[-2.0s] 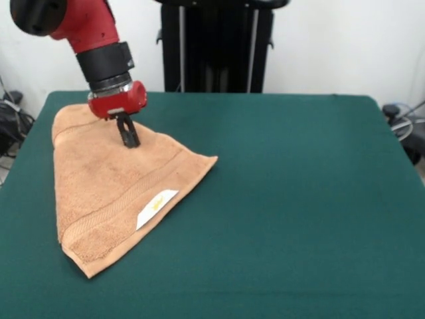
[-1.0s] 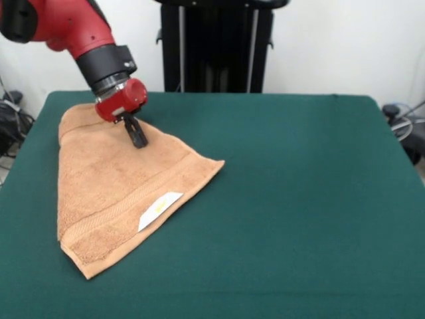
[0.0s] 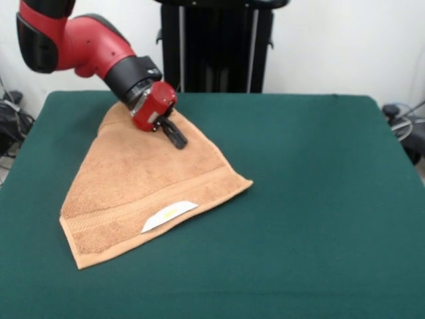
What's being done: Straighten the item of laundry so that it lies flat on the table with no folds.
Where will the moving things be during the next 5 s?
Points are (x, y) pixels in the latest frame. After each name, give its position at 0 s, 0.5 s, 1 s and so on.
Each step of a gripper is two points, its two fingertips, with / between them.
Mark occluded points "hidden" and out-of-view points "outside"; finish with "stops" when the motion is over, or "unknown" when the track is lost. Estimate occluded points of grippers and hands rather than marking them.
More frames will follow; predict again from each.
orange towel: (145, 181) (148, 181) (155, 181) stops
gripper: (183, 144)/(183, 144) (189, 145)/(189, 145) (198, 148)/(198, 148) (198, 149)/(198, 149) stops

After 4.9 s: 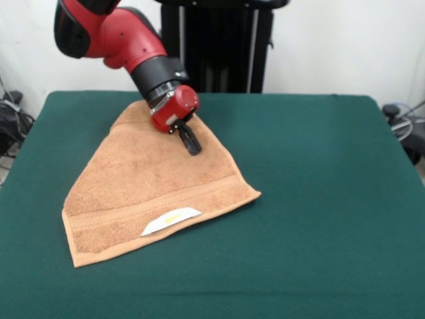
orange towel: (153, 183) (153, 183) (153, 183) (153, 183) (153, 184) (154, 185) (155, 193) (158, 201) (158, 202) (159, 204) (150, 200)
gripper: (196, 151)/(196, 151) (196, 151)/(196, 151) (196, 151)/(196, 151) (196, 151)/(196, 151) (197, 151)/(197, 151) (197, 152)/(197, 152) (204, 163)/(204, 163) (212, 175)/(212, 175) (213, 177)/(213, 177) (215, 180)/(215, 180) (209, 177)/(209, 177)

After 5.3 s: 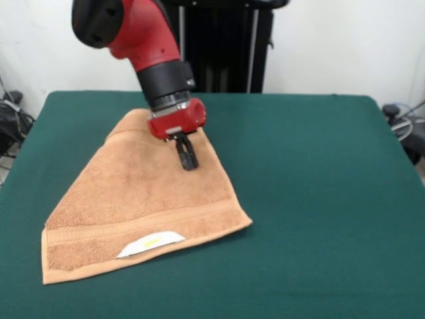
gripper: (190, 166)/(190, 166) (157, 142)/(157, 142) (141, 137)/(141, 137) (146, 140)/(146, 140) (152, 150)/(152, 150) stops

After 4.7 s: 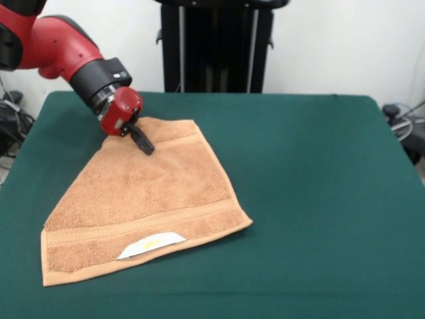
orange towel: (144, 199) (144, 200) (144, 200) (147, 201) (154, 201) stops
gripper: (150, 151)/(150, 151) (151, 152)/(151, 152) (151, 152)/(151, 152) (153, 152)/(153, 152) (186, 151)/(186, 151) (216, 150)/(216, 150) (216, 149)/(216, 149) (166, 101)/(166, 101) (130, 45)/(130, 45) (127, 30)/(127, 30) (130, 36)/(130, 36)

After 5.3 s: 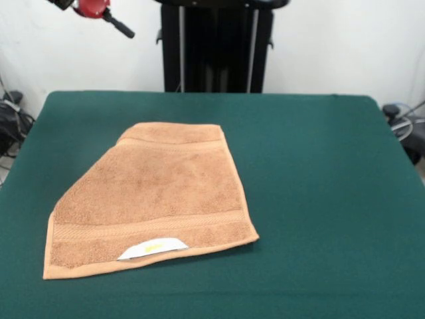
gripper: (131, 37)/(131, 37) (128, 41)/(128, 41) (130, 48)/(130, 48) (129, 57)/(129, 57) (136, 78)/(136, 78) (141, 87)/(141, 87) (142, 90)/(142, 90) (136, 98)/(136, 98) (129, 99)/(129, 99) (126, 84)/(126, 84) (121, 89)/(121, 89)

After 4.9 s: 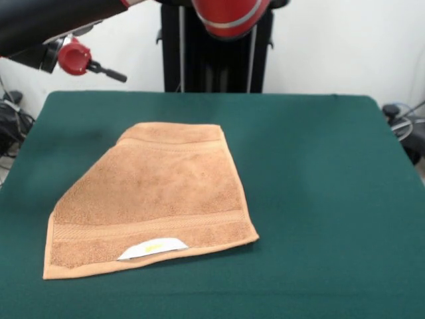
gripper: (124, 82)/(124, 82) (128, 98)/(128, 98) (151, 104)/(151, 104) (154, 116)/(154, 116) (146, 133)/(146, 133) (143, 134)/(143, 134) (139, 134)/(139, 134) (141, 133)/(141, 133) (146, 133)/(146, 133) (151, 133)/(151, 133) (155, 134)/(155, 134)

